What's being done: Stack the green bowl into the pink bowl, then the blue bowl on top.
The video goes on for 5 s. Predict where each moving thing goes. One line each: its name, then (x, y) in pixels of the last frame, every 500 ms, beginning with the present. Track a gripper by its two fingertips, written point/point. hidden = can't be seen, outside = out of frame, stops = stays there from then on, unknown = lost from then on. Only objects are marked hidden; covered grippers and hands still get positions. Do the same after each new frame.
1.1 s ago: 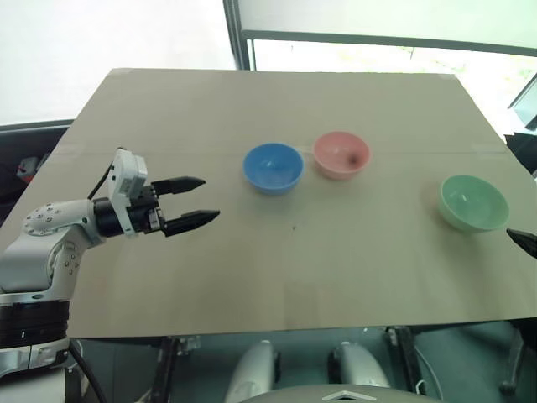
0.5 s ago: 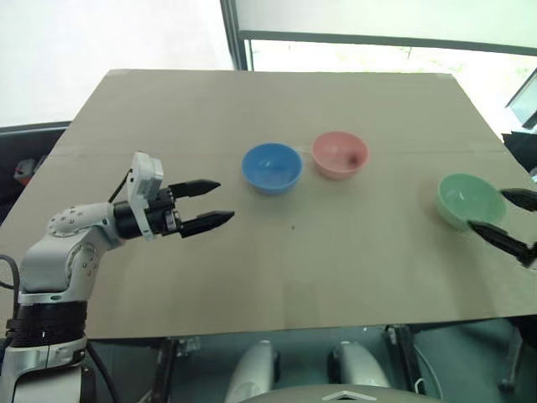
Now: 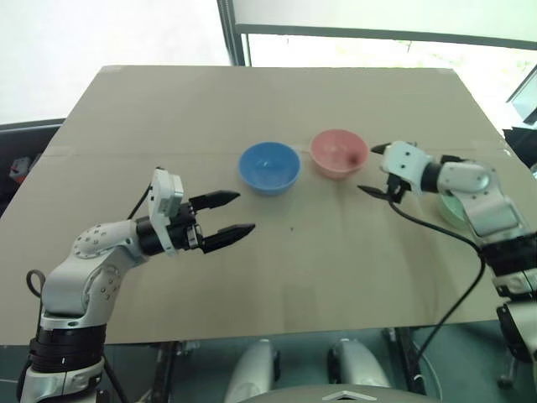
pink bowl: (340, 154) (339, 167) (336, 188) (335, 224) (336, 225) (330, 219) (335, 222) stops
green bowl: (473, 203) (473, 203) (473, 203) (475, 203) (480, 203) (471, 196) (413, 204) (340, 219) stops
blue bowl: (274, 168) (274, 168) (274, 168) (274, 168) (274, 168) (274, 168) (276, 167) (279, 166) (279, 166) (284, 165) (321, 165)
left gripper: (241, 194)/(256, 225) (234, 204)/(250, 237) (232, 209)/(246, 245) (234, 199)/(249, 234) (243, 199)/(257, 234) (246, 197)/(260, 232) (244, 195)/(259, 228) (243, 185)/(258, 215) (251, 162)/(258, 186) (279, 169)/(277, 192) (308, 181)/(313, 201)
right gripper: (370, 149)/(357, 186) (353, 167)/(342, 194) (349, 200)/(341, 219) (372, 219)/(369, 250) (470, 188)/(444, 206) (455, 196)/(437, 206) (400, 204)/(390, 221) (342, 206)/(333, 237) (366, 168)/(345, 204) (385, 175)/(360, 208) (425, 187)/(396, 219)

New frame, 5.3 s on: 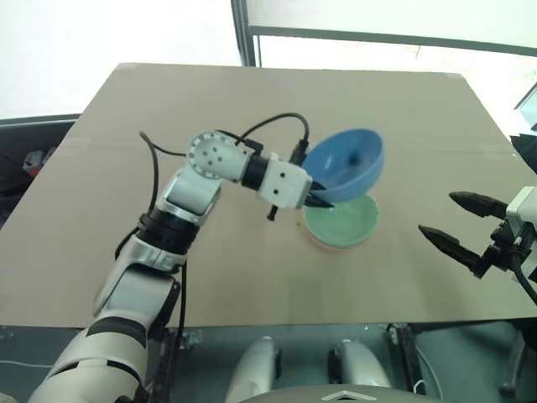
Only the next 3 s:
blue bowl: (343, 165) (307, 178) (296, 180) (295, 181) (295, 179) (323, 151) (342, 201)
left gripper: (326, 188)/(334, 206) (320, 191)/(319, 211) (318, 179)/(315, 209) (294, 177)/(285, 212) (290, 189)/(283, 208) (316, 182)/(315, 190) (337, 196)/(327, 215)
right gripper: (449, 194)/(418, 226) (432, 201)/(404, 232) (424, 200)/(397, 230) (416, 188)/(390, 225) (436, 198)/(408, 237) (443, 202)/(414, 241) (445, 202)/(417, 241)

